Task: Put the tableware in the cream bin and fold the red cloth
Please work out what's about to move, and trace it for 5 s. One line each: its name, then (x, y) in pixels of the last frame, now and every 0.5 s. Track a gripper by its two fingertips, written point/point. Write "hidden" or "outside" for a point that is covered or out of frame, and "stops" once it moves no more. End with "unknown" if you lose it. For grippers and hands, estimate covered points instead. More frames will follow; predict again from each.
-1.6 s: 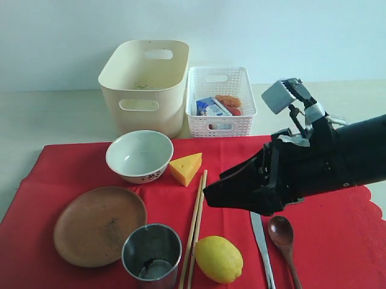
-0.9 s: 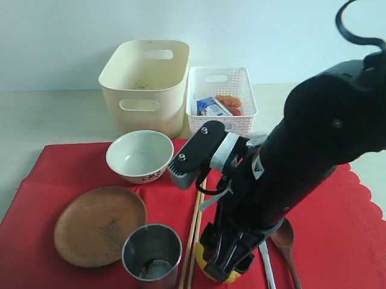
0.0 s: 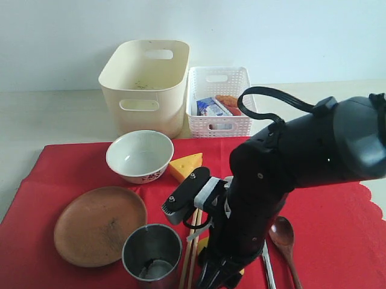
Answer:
yellow lemon: (220, 258) (228, 190) (236, 122) (240, 85) (239, 94) (238, 102) (237, 101) stops
robot's right gripper: (212, 285)/(233, 252) (238, 206)/(262, 176) (249, 126)/(281, 113) (222, 90)/(250, 82) (222, 93)/(246, 85) (221, 97)/(254, 83) (245, 91)/(277, 81) (245, 109)/(277, 95) (196, 188)/(215, 157) (212, 219)/(214, 177) (195, 192)/(202, 146)

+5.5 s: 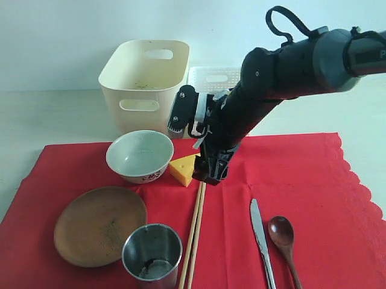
yellow cheese wedge: (186, 169) (185, 168) (184, 167) (184, 166) (186, 163) (191, 124) (222, 67) (226, 76) (218, 82) (207, 87) (206, 90)
robot's right gripper: (196, 178)/(204, 142) (207, 182)/(203, 148) (197, 175)/(194, 141) (183, 180)/(184, 151) (187, 174)/(189, 158) (193, 136)/(198, 120) (220, 80)/(231, 69) (226, 93)/(240, 86) (208, 80)/(221, 77) (197, 85)/(217, 80) (242, 71)/(243, 71)

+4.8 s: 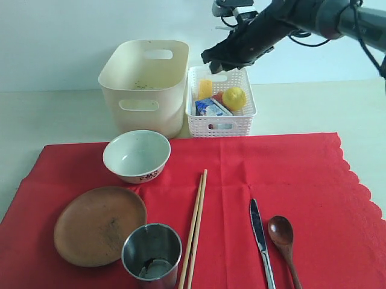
robot's right gripper: (211, 72)/(225, 69) (256, 46)/(257, 46) (282, 79)/(283, 79) (311, 99)/(311, 98) (297, 126)/(297, 125) (310, 152)/(310, 152) (341, 149)/(341, 149) (291, 202)/(291, 202) (271, 241)/(276, 236) (288, 263)/(307, 253) (288, 277)/(309, 270)

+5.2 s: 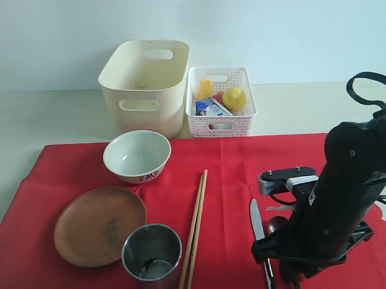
brown wooden spoon: (286, 254) (286, 253) (283, 202) (247, 135) (210, 67) (175, 35) (160, 32) (159, 47) (141, 89) (136, 99) (136, 99)
robot's right gripper: (283, 279)/(305, 274) (292, 281)/(298, 280) (279, 209)/(285, 208) (229, 85)/(235, 86) (198, 52)/(204, 53) (169, 38)/(174, 37) (155, 35)/(159, 33) (160, 54)/(164, 53) (133, 49)/(152, 42) (138, 82)/(158, 77) (147, 120)/(166, 115)

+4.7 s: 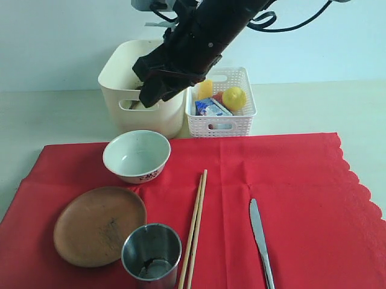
white ceramic bowl: (137, 157) (137, 157) (137, 157) (138, 157) (138, 147) (135, 93) (132, 40) (143, 57) (153, 73) (161, 88) (157, 94)
robot's right gripper: (142, 102)/(161, 97) (150, 131)/(168, 126) (152, 142)/(170, 137) (159, 144)/(177, 140) (163, 157)/(165, 157) (133, 90)/(135, 90) (158, 35)/(161, 35) (162, 44)/(164, 44) (163, 49)/(165, 48) (154, 56)/(170, 45) (152, 54)/(169, 47)

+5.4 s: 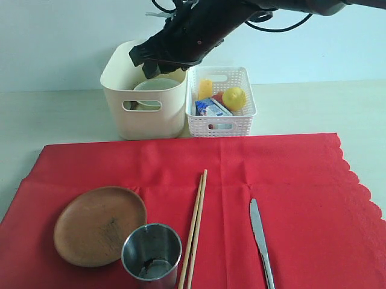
steel table knife: (262, 247) (262, 247) (262, 247) (262, 247) (262, 247) (262, 247) (262, 247) (262, 247) (261, 247) (255, 249) (249, 251)
robot's right gripper: (145, 75)/(164, 70) (150, 86)/(166, 82) (191, 103)/(208, 98) (287, 175)/(305, 164) (275, 215)/(292, 206) (253, 251)/(271, 244) (257, 262)/(275, 255) (262, 259)/(279, 247) (253, 283)/(278, 266) (261, 283)/(268, 277) (257, 267)/(264, 262)

